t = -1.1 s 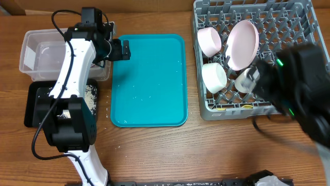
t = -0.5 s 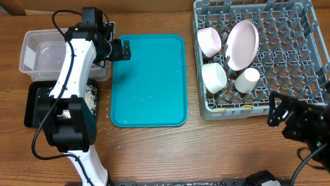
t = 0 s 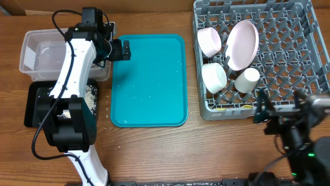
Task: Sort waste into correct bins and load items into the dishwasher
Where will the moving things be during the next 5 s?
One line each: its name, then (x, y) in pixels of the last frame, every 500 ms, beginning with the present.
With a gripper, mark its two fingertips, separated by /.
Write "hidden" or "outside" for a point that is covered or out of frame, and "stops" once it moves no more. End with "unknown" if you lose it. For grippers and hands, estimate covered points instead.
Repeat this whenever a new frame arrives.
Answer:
robot's left gripper: (108, 57)/(130, 55) (108, 57)/(130, 55) (108, 57)/(130, 55) (108, 57)/(130, 55) (108, 57)/(130, 55) (97, 35)/(125, 36) (98, 56)/(126, 60) (96, 94)/(124, 96) (89, 105)/(117, 105) (89, 109)/(117, 110) (89, 109)/(117, 110)
robot's right gripper: (259, 90)/(293, 90) (236, 105)/(263, 102) (231, 109)/(258, 102) (236, 106)/(263, 102) stops

